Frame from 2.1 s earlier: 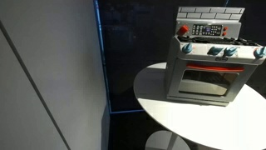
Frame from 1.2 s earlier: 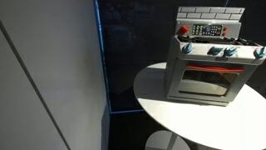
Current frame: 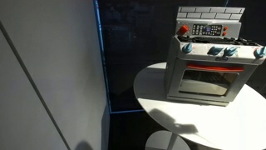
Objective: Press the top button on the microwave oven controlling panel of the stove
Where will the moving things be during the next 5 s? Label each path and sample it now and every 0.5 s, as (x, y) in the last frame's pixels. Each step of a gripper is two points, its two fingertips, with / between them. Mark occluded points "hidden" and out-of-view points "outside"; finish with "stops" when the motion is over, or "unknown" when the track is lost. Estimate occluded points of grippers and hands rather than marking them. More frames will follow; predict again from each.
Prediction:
black robot gripper: outside outside outside outside outside (259, 19)/(264, 20) (254, 22)/(264, 24) (245, 24)/(264, 26) (239, 25)/(261, 27) (234, 27)/(256, 29) (230, 29)/(252, 31)

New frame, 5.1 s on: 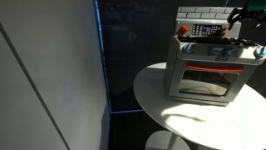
black robot gripper: (229, 30)/(252, 31) (227, 30)/(250, 32) (227, 31)/(249, 32) (226, 31)/(248, 32) (225, 31)/(247, 32) (225, 30)/(246, 31) (224, 29)/(246, 30) (224, 29)/(246, 29) (224, 26)/(246, 27) (229, 21)/(251, 24) (239, 13)/(261, 15)

